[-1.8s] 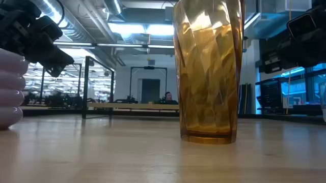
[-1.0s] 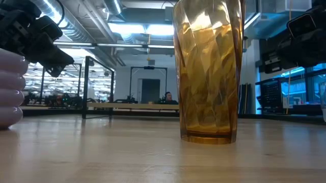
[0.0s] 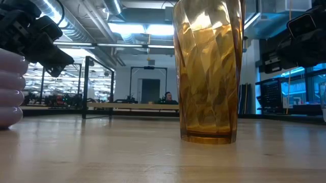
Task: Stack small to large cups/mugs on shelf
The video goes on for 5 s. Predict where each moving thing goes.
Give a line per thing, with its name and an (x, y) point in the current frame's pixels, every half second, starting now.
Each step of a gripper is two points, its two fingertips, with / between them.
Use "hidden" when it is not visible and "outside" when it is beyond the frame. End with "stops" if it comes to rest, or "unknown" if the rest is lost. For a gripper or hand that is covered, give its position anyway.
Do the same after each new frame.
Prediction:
robot's right gripper: (282, 56)/(277, 58) (279, 57)/(274, 59) (258, 62)/(255, 62) (256, 16)/(254, 18) outside outside outside outside outside outside outside

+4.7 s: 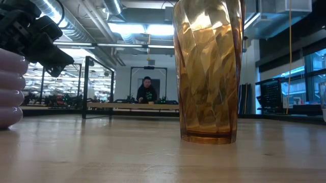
robot's left gripper: (73, 62)/(72, 61) (73, 62)/(72, 61) (73, 62)/(72, 61) (73, 62)/(72, 61) (73, 62)/(72, 61) (73, 62)/(72, 61) (73, 62)/(72, 61) (85, 58)/(85, 57) outside outside outside

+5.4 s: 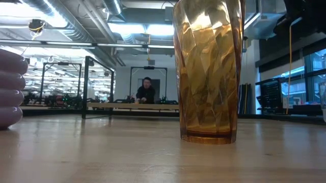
amber faceted tumbler: (209, 69) (209, 69) (209, 69) (209, 69) (209, 69) (209, 69) (209, 69) (209, 69) (192, 69) (168, 56) (144, 61)
robot's left gripper: outside outside outside outside outside outside (193, 14)/outside (194, 34)/(199, 20) (181, 53)/(184, 46) (161, 27)/(161, 27) (138, 47)/(138, 47)

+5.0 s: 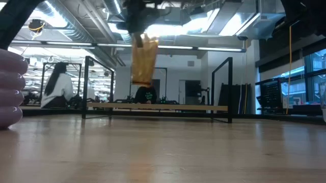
amber faceted tumbler: (144, 61) (126, 58) (118, 62) (117, 72) (114, 77) (113, 76) (118, 77) (117, 78) stops
robot's left gripper: (138, 47)/(138, 47) (112, 35)/(112, 35) (112, 51)/(112, 51) (110, 62)/(110, 62) (108, 64)/(108, 64) (109, 64)/(109, 64) (112, 64)/(112, 64) (111, 64)/(113, 64) (109, 63)/(113, 63) (103, 47)/(108, 45) (65, 13)/(66, 7)

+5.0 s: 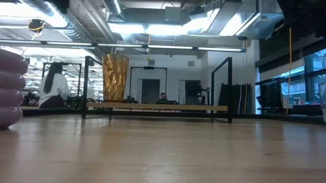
robot's left gripper: (65, 13)/(66, 7) (16, 30)/(16, 25) (21, 23)/(22, 11) (81, 15)/outside (88, 14)/outside (91, 22)/(93, 5) (100, 31)/(103, 18) (111, 39)/(116, 28) stops

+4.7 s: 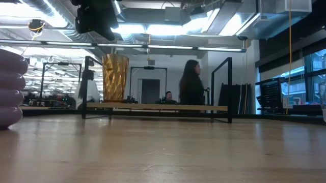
robot's left gripper: (113, 40)/(116, 30) (113, 40)/(115, 30) (112, 40)/(115, 30) (110, 42)/(112, 32) (106, 44)/(108, 36) stops

